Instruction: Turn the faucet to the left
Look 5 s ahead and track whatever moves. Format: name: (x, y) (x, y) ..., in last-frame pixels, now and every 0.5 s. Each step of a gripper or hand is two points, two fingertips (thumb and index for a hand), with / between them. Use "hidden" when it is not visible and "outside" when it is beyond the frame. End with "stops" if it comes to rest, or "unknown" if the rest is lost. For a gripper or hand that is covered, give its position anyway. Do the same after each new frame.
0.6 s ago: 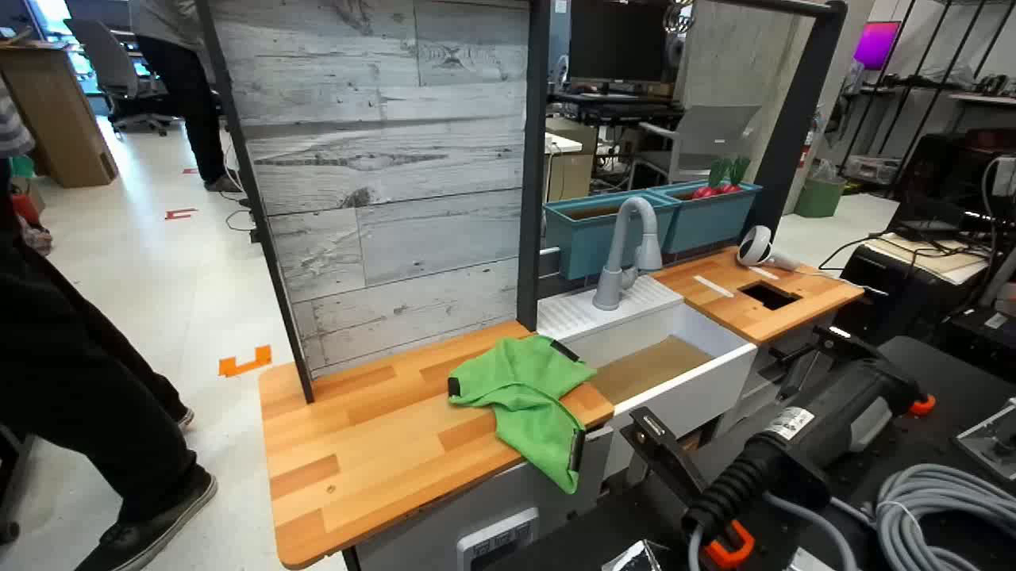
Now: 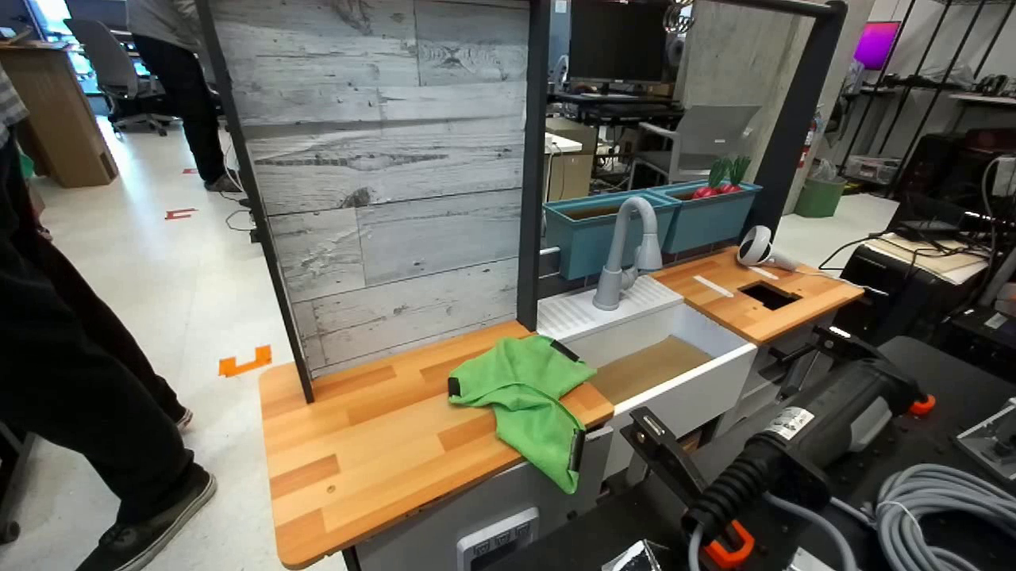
gray toy faucet: (627, 252) (627, 252) (627, 252) (627, 252) (627, 252) (627, 252) (627, 252) (624, 252) (616, 252) (608, 251) (602, 251)
black robot gripper: outside outside (694, 82)/(768, 87) (653, 143)/(721, 150) (632, 191)/(695, 196) (630, 224)/(679, 225) (638, 239)/(665, 239) (633, 239)/(654, 241) (616, 237)/(636, 241) (596, 229)/(614, 236) (579, 223)/(600, 233)
bystander's hand: outside outside outside (152, 108)/(163, 108) outside outside outside (49, 89)/(64, 106) (59, 65)/(78, 88) (62, 56)/(82, 78) (64, 52)/(83, 74)

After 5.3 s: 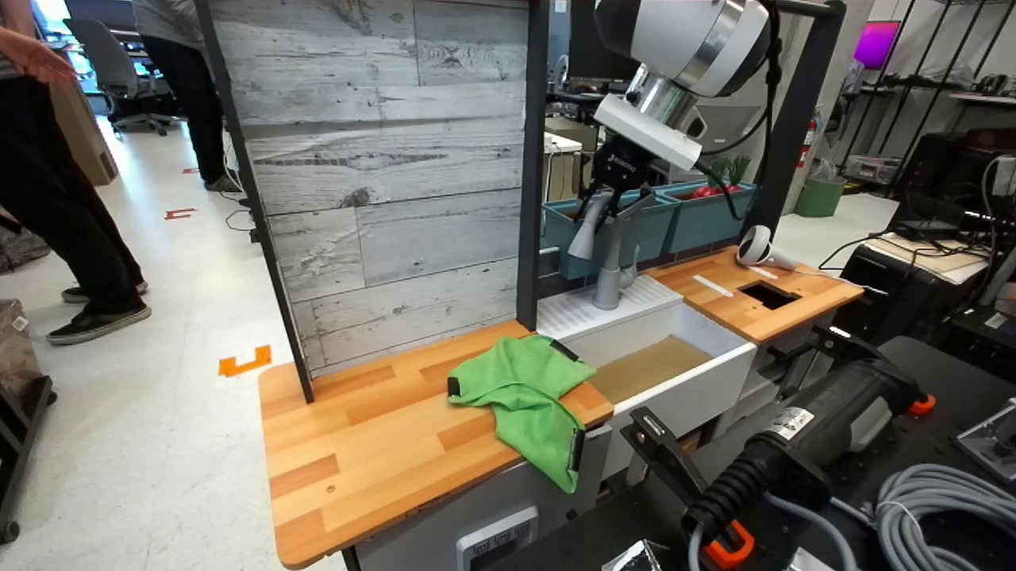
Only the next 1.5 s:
black robot gripper: (575, 220)/(603, 233) (561, 198)/(627, 221) (637, 195)/(707, 212) (692, 194)/(764, 206)
bystander's hand: (62, 59)/(76, 81) (65, 60)/(75, 81) (56, 51)/(65, 69) (49, 44)/(59, 60)

